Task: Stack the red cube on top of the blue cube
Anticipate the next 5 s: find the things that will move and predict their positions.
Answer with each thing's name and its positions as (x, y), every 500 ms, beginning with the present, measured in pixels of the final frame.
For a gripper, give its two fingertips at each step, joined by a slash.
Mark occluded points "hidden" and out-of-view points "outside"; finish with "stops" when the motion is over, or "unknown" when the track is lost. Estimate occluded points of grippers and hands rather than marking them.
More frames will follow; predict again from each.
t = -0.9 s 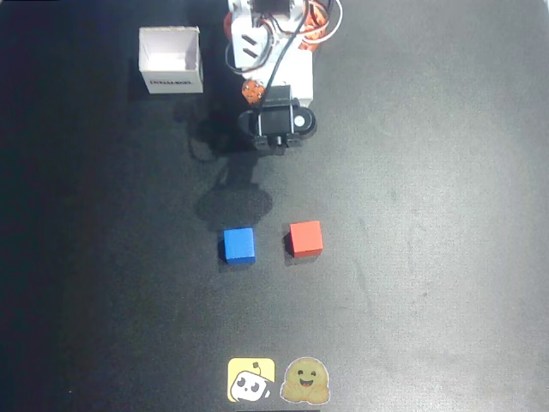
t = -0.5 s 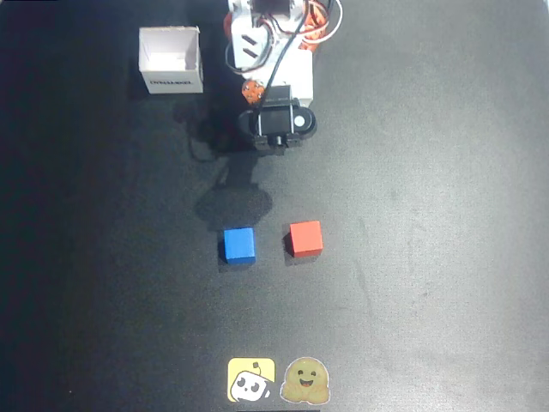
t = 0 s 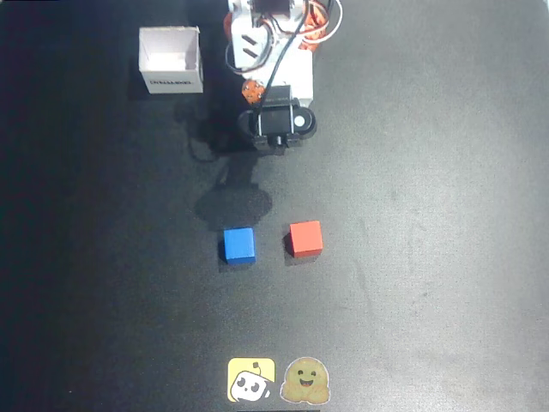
red cube: (306, 239) (306, 239) (306, 239) (306, 239) hidden hidden hidden (304, 236) (293, 224) (267, 217) (238, 216)
robot gripper: (274, 152)/(282, 154) (275, 151)/(283, 152) (275, 149)/(283, 151) (277, 153)/(286, 154) (281, 207)/(308, 205) (281, 229)/(317, 224) (281, 240)/(321, 233) (279, 245)/(322, 238) (273, 230)/(311, 227) (250, 219)/(285, 221) (219, 219)/(254, 226)

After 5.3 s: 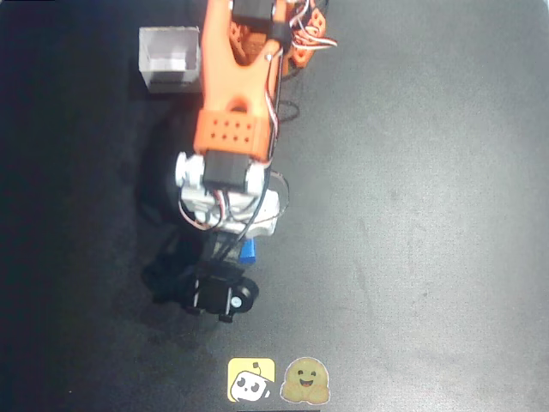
robot gripper: (217, 225)/(252, 233) (220, 235)/(254, 241) (222, 239)/(255, 245) (223, 240)/(257, 247) (217, 239)/(250, 245) (216, 239)/(250, 245) (216, 239)/(255, 244) (216, 231)/(259, 234) (251, 206)/(278, 205) (274, 173)/(283, 173) (272, 162)/(280, 163)

